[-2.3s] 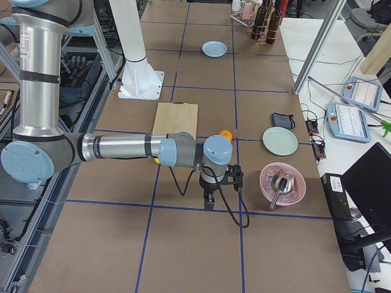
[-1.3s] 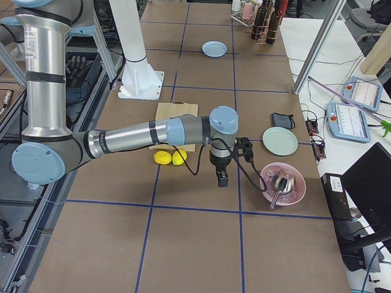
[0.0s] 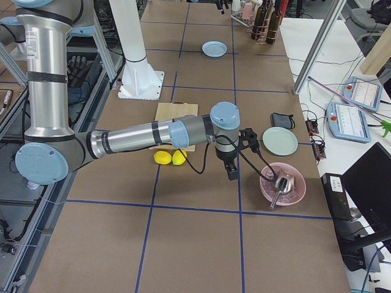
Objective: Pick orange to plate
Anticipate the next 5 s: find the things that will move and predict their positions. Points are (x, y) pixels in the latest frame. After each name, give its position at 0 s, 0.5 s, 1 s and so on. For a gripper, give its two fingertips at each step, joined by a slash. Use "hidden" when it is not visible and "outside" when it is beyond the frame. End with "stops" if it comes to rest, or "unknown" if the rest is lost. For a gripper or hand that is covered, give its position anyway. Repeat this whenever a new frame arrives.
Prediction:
light blue plate: (214, 49) (214, 49) (214, 49) (215, 51) (217, 61) (219, 71) (220, 81) (220, 88) stops
robot's left gripper: (227, 11)/(223, 16) (220, 29)/(219, 34) (214, 39)/(212, 45) (213, 44)/(212, 46) (214, 46)/(213, 46) (220, 53)/(220, 54) (222, 74)/(222, 74) (221, 78)/(221, 79) (221, 75)/(221, 78) (227, 48)/(224, 55) (234, 13)/(231, 19)

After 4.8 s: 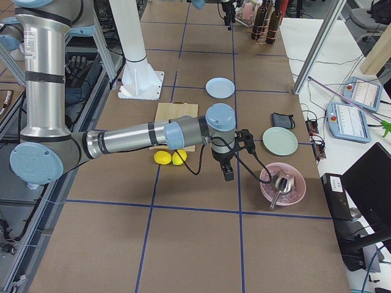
orange fruit: hidden hidden hidden (225, 137) (225, 137) (225, 137) (225, 135) (225, 133) (226, 114) (226, 86) (222, 86)
robot's left gripper: (232, 27)/(229, 34) (230, 0)/(228, 5) outside outside stops
robot's right gripper: (221, 158)/(228, 178) (222, 153)/(230, 172) (225, 143)/(234, 160) (231, 122)/(237, 137) (231, 120)/(236, 133) (228, 126)/(233, 138) (225, 132)/(230, 144) (225, 132)/(229, 141) (228, 110)/(231, 119) (228, 85)/(229, 92) (224, 83)/(225, 90)

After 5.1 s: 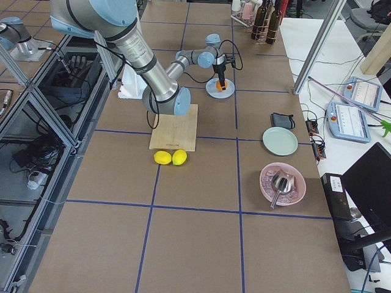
robot's right gripper: (223, 83)/(224, 90) (220, 84)/(221, 90) (223, 81)/(224, 89) (241, 78)/(244, 87) (259, 102)/(267, 114) (255, 149)/(265, 165) (236, 182)/(241, 203) (231, 186)/(235, 208) (231, 188)/(235, 209) (229, 184)/(234, 204) (225, 188)/(230, 208)

